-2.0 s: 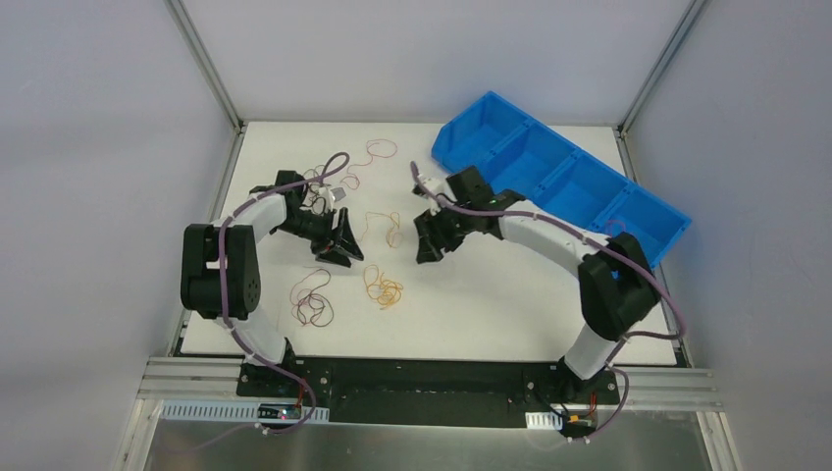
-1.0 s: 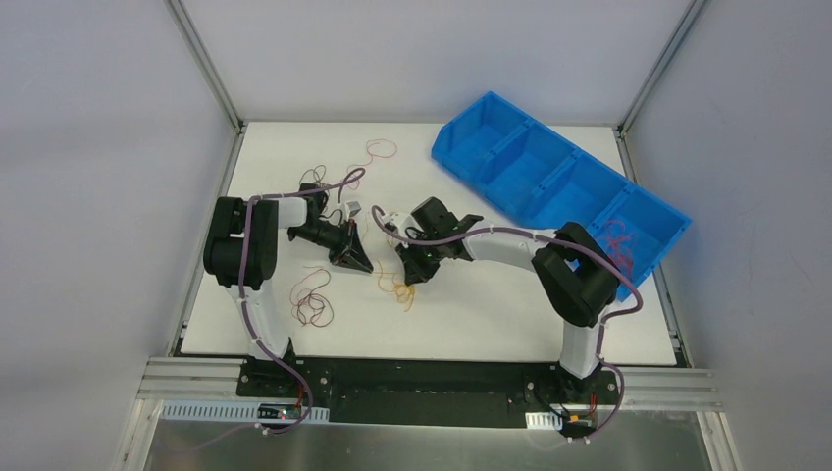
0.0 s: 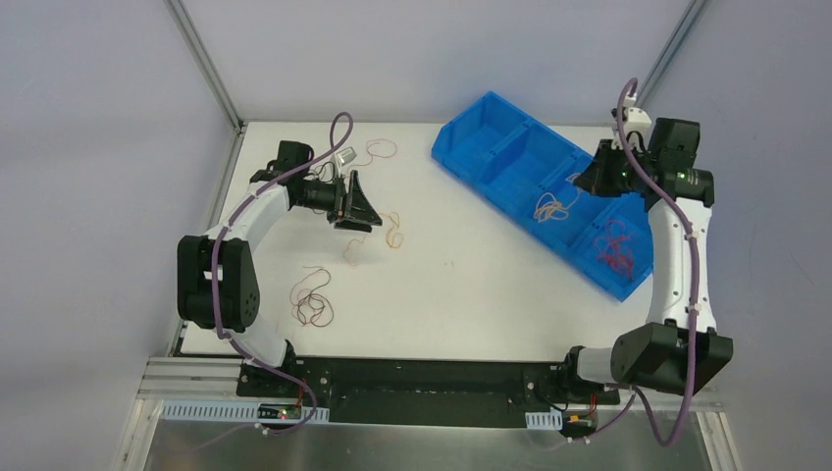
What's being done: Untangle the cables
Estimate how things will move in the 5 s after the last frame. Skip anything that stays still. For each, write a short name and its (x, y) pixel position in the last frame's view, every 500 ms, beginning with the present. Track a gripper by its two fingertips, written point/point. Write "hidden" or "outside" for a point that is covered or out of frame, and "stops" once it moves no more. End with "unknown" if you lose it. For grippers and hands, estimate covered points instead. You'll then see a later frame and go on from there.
bundled yellow cable: (553, 207) (573, 221) hidden (573, 221) stops
thin yellow-orange cable: (378, 235) (378, 235) (378, 235) (378, 235) (374, 235) (374, 236) (373, 239) (383, 240) (448, 191) (540, 189) (566, 207)
robot's left gripper: (372, 225)/(383, 219) (347, 224)/(366, 214) (309, 225)/(333, 212) (305, 234)/(330, 221) (305, 243)/(330, 231) (305, 243)/(331, 232) (305, 243)/(331, 232) (305, 243)/(331, 232) (302, 228)/(328, 219) (288, 196)/(319, 191) (282, 263)/(309, 272)
robot's right gripper: (574, 182)/(574, 182) (554, 169)/(580, 170) (409, 202)/(438, 198) (376, 217)/(410, 215) (365, 227)/(398, 223) (358, 223)/(392, 221) (356, 226)/(391, 217) (386, 227)/(401, 222) (419, 219)/(419, 219) (555, 175)/(555, 175) (555, 194)/(586, 195)

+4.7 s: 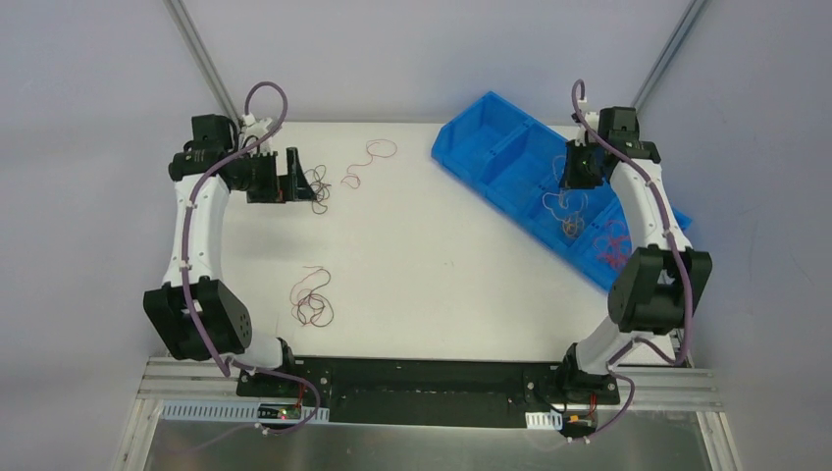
dark brown cable: (313, 302) (313, 302) (358, 277) (368, 278) (367, 281) (367, 283) (391, 269) (435, 236) (504, 183) (534, 150) (527, 167)
thin red cable: (308, 298) (308, 298) (343, 282) (360, 286) (361, 290) (360, 292) (345, 274) (336, 263) (321, 269) (310, 275) (309, 275)
robot's left gripper: (285, 199)/(316, 198) (283, 290)/(307, 302) (342, 287)/(342, 287) (368, 262)/(368, 262) (358, 281)/(358, 281) (353, 285)/(354, 285) (314, 265)/(315, 265) (279, 279)/(280, 279) (275, 282)/(275, 282) (272, 279)/(285, 284) (271, 209)/(300, 214)
robot's right gripper: (561, 186)/(562, 186) (543, 186)/(575, 186) (502, 204)/(527, 205) (447, 234)/(467, 232) (399, 254)/(416, 253) (385, 265)/(397, 266) (417, 264)/(417, 264) (493, 227)/(493, 227) (522, 159)/(522, 159) (556, 112)/(556, 112) (550, 121)/(550, 121)

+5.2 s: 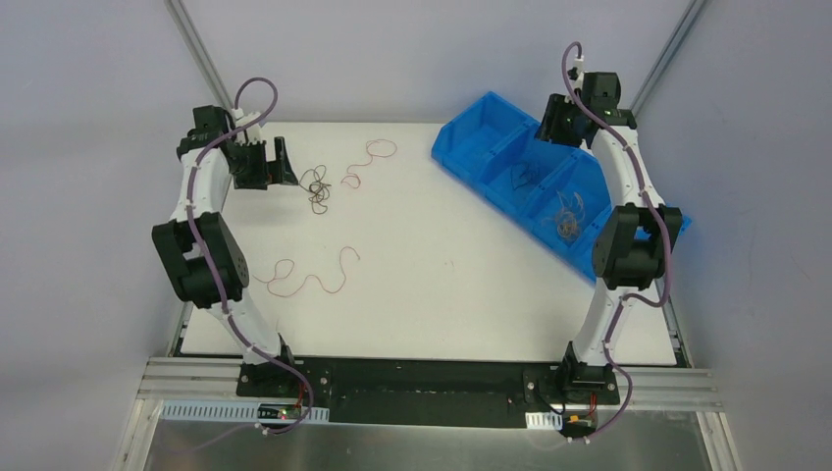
dark brown cable: (316, 189) (338, 186) (361, 184) (386, 198) (394, 199) (445, 133) (500, 105) (505, 122) (525, 109) (530, 141) (522, 168)
robot's left gripper: (267, 186)/(298, 183) (316, 200)/(327, 199) (357, 192)/(357, 192) (388, 200)/(388, 201) (386, 210)/(387, 211) (380, 221)/(380, 222) (366, 210)/(381, 238) (355, 207)/(375, 236) (355, 212)/(375, 239) (337, 197)/(365, 212) (304, 243)/(330, 259)
robot's right gripper: (536, 136)/(553, 139) (518, 138)/(542, 144) (462, 174)/(481, 180) (398, 171)/(415, 184) (400, 172)/(400, 172) (453, 115)/(453, 115) (510, 70)/(510, 70) (528, 81)/(528, 81) (542, 52)/(542, 52) (547, 89)/(547, 89) (523, 134)/(551, 139)

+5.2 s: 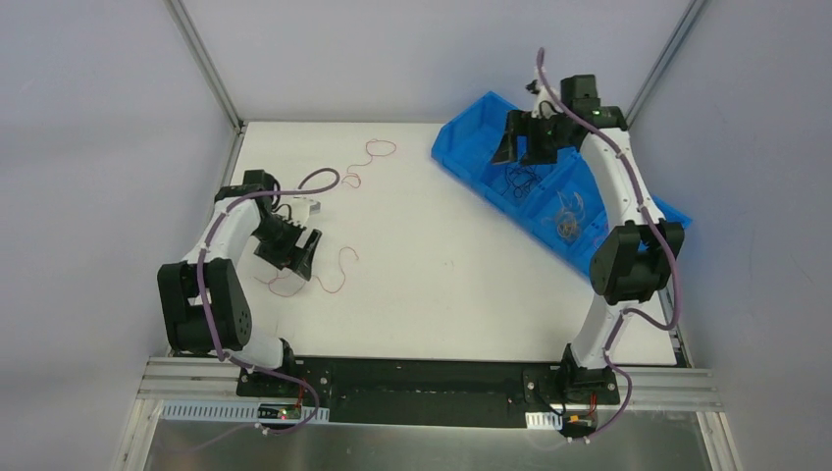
thin red cable: (309, 275) (358, 255) (406, 238) (429, 232) (429, 232) (427, 232) (422, 231) (416, 227) (419, 229) (418, 189) (445, 140)
robot's left gripper: (284, 267)/(309, 278) (328, 278)/(328, 278) (397, 208)/(414, 210) (333, 219)/(351, 212) (332, 226)/(351, 220) (332, 231)/(350, 226) (331, 238)/(349, 234) (331, 239)/(349, 235) (325, 242)/(343, 238) (324, 231)/(342, 227) (326, 218)/(343, 214)
robot's right gripper: (493, 162)/(519, 163) (473, 197)/(495, 198) (478, 190)/(501, 191) (431, 226)/(454, 215) (434, 246)/(434, 217) (428, 246)/(423, 219) (412, 245)/(406, 218) (397, 235)/(391, 210) (396, 234)/(396, 234) (405, 195)/(405, 195) (443, 86)/(443, 86)

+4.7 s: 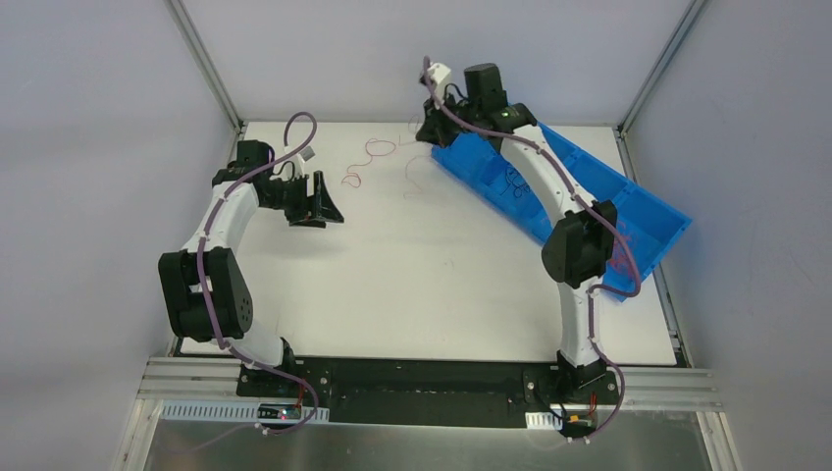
thin red cable: (415, 151) (471, 130) (486, 134) (486, 140) (486, 143) (486, 143) (486, 143) (486, 143) hidden hidden (486, 143)
thin red cable: (369, 160) (369, 160) (369, 160) (374, 164) (381, 173) (381, 184) (382, 189) (388, 215) (408, 256) stops
robot's left gripper: (326, 223)/(343, 218) (320, 202)/(339, 200) (319, 162)/(340, 162) (352, 176)/(369, 175) (381, 200)/(381, 200) (361, 205)/(377, 217) (374, 177)/(386, 193) (396, 215)/(396, 216) (411, 251)/(411, 251) (396, 233)/(396, 233) (401, 237)/(401, 237)
robot's right gripper: (417, 138)/(417, 138) (458, 70)/(458, 70) (466, 118)/(484, 108) (466, 125)/(495, 110) (462, 131)/(490, 119) (446, 177)/(469, 169) (478, 165)/(503, 161) (489, 158)/(514, 156) (447, 186)/(467, 184) (440, 211)/(459, 209) (449, 283)/(460, 259)

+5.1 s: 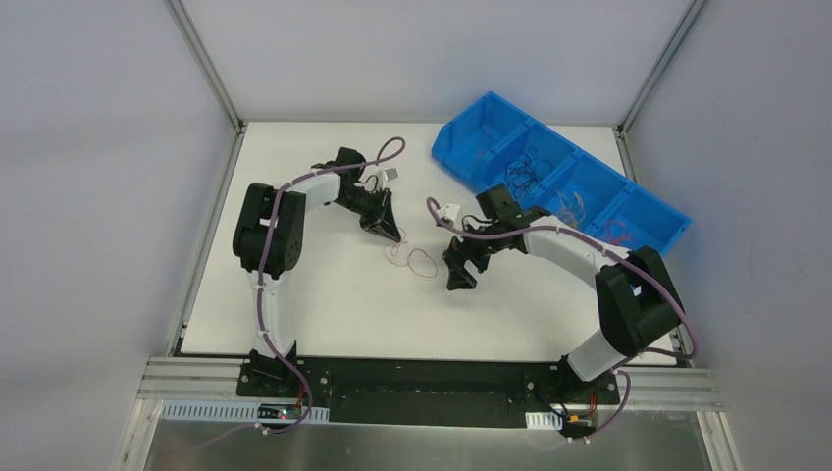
thin red cable: (410, 255) (412, 256) (415, 258) (419, 259) (420, 259) (420, 258) (425, 233) (436, 185) (464, 89) (493, 103) (493, 134)
robot's left gripper: (402, 238)/(402, 238) (413, 247)/(414, 247) (426, 255)/(426, 254) (424, 254)/(424, 253) (424, 254)/(424, 253) (424, 253)/(424, 253) (390, 223)/(398, 216) (362, 215)/(370, 206) (359, 215)/(368, 207) (358, 217)/(368, 209) (353, 208)/(365, 201)
robot's right gripper: (447, 287)/(456, 261) (428, 264)/(429, 261) (429, 271)/(431, 257) (420, 248)/(436, 231) (421, 258)/(438, 249) (433, 248)/(433, 248) (445, 244)/(445, 244) (450, 140)/(450, 140) (481, 72)/(481, 72) (520, 62)/(520, 62) (502, 96)/(520, 93)

